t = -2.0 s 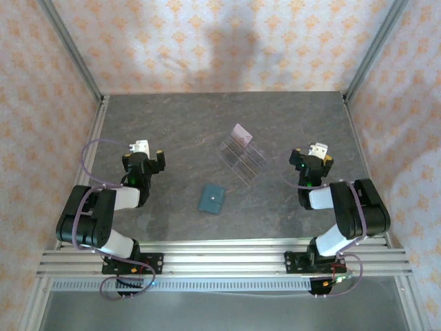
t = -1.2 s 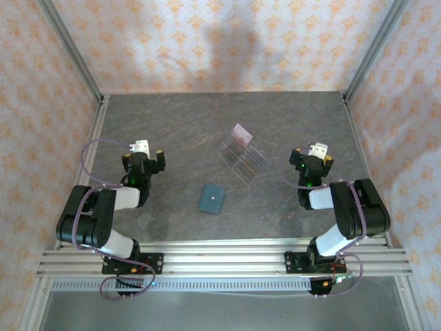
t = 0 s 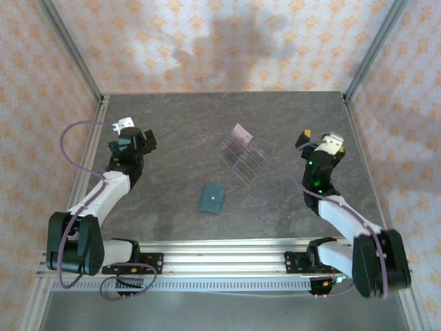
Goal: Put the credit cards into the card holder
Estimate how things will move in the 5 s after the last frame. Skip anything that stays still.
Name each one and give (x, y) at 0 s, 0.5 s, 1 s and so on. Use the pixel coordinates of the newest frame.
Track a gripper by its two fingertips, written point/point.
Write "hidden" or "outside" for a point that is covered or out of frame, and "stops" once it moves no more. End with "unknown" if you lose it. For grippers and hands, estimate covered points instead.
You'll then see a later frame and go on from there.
teal card holder: (212, 199) (212, 199) (212, 199) (211, 199) (210, 199) (210, 199) (205, 201) (204, 202) stops
robot's left gripper: (120, 141)/(145, 133) (133, 160)/(154, 149) (177, 181)/(189, 179) (198, 198)/(204, 197) (198, 198)/(203, 198) (198, 199)/(202, 198) (192, 202)/(197, 201) (192, 203)/(195, 202) stops
robot's right gripper: (310, 133)/(335, 144) (319, 132)/(336, 151) (250, 160)/(269, 164) (217, 191)/(227, 190) (208, 195)/(217, 194) (208, 196)/(217, 195) (205, 199)/(214, 198) (202, 200)/(212, 198) (203, 203)/(214, 200) stops

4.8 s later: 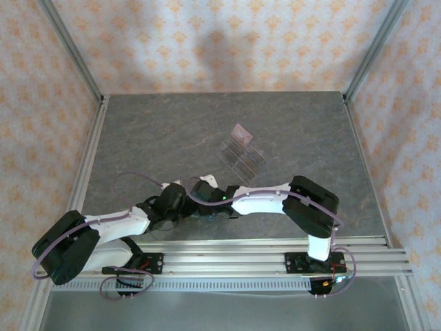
robot's right gripper: (202, 206)/(214, 202) (205, 204)/(210, 201) (205, 203)/(209, 201) (208, 202)/(211, 201) (218, 203)/(218, 203) (230, 200)/(239, 199) (209, 191)/(215, 190) (216, 203)/(222, 203) (214, 201)/(222, 201) (208, 193)/(217, 192) (205, 194)/(213, 193)

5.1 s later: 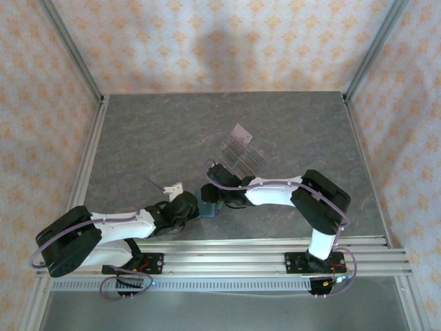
teal card holder: (207, 203) (207, 202) (207, 201) (208, 200) (207, 200) (206, 202) (205, 204) (203, 204) (201, 204) (199, 206) (197, 207)
robot's left gripper: (193, 206)/(194, 206) (195, 205)/(196, 205) (195, 205)/(196, 204) (195, 204)/(197, 204) (195, 205)/(199, 203) (194, 205)/(202, 202) (186, 210)/(198, 206) (176, 215)/(185, 212) (168, 218)/(179, 213) stops
robot's right gripper: (204, 194)/(213, 193) (212, 190)/(217, 190) (215, 192)/(215, 192) (215, 193)/(216, 193) (211, 191)/(216, 191) (206, 189)/(214, 189) (200, 194)/(209, 194) (197, 198)/(207, 198) (196, 207)/(205, 205) (195, 208)/(206, 205) (191, 205)/(203, 203)

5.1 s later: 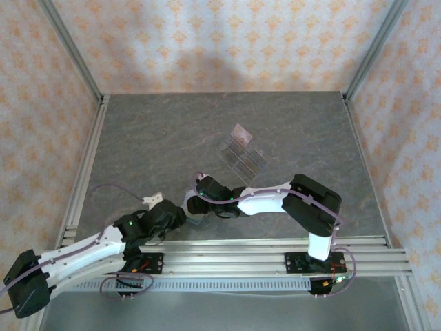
teal card holder: (196, 207) (197, 209) (203, 205) (212, 199) (217, 193) (219, 192) (217, 192) (219, 191) (221, 190) stops
robot's left gripper: (170, 219)/(182, 214) (177, 217)/(182, 214) (184, 208)/(185, 208) (198, 194)/(198, 194) (199, 191)/(204, 191) (193, 192)/(204, 191) (193, 194)/(204, 191) (195, 190)/(204, 188) stops
robot's right gripper: (191, 205)/(203, 202) (191, 205)/(203, 202) (200, 201)/(211, 201) (213, 197)/(227, 198) (216, 190)/(228, 190) (217, 190)/(219, 190) (212, 192)/(214, 193) (210, 187)/(215, 188) (210, 189)/(218, 189) (226, 168)/(233, 169) (235, 160)/(240, 160)

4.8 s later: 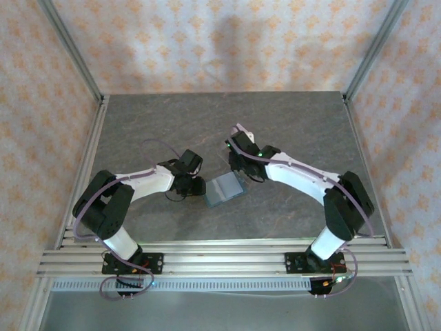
clear acrylic card stand: (242, 159) (242, 159) (242, 159) (242, 158) (246, 156) (250, 153) stops
pink credit card: (242, 134) (242, 134) (242, 134) (242, 134) (248, 133) (254, 132) stops
robot's right gripper: (236, 160)/(241, 160) (240, 164)/(246, 162) (243, 162)/(248, 160) (245, 163)/(250, 162) (249, 161)/(250, 161) (249, 158)/(249, 158) (234, 161)/(234, 161) (227, 179)/(227, 179) stops

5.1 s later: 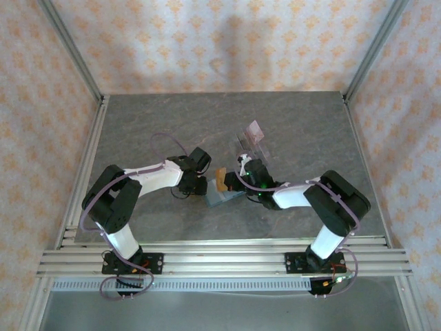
orange credit card: (221, 179) (218, 182) (218, 187) stops
robot's right gripper: (224, 177)/(224, 177) (222, 180)/(222, 180) (223, 187)/(223, 187) stops

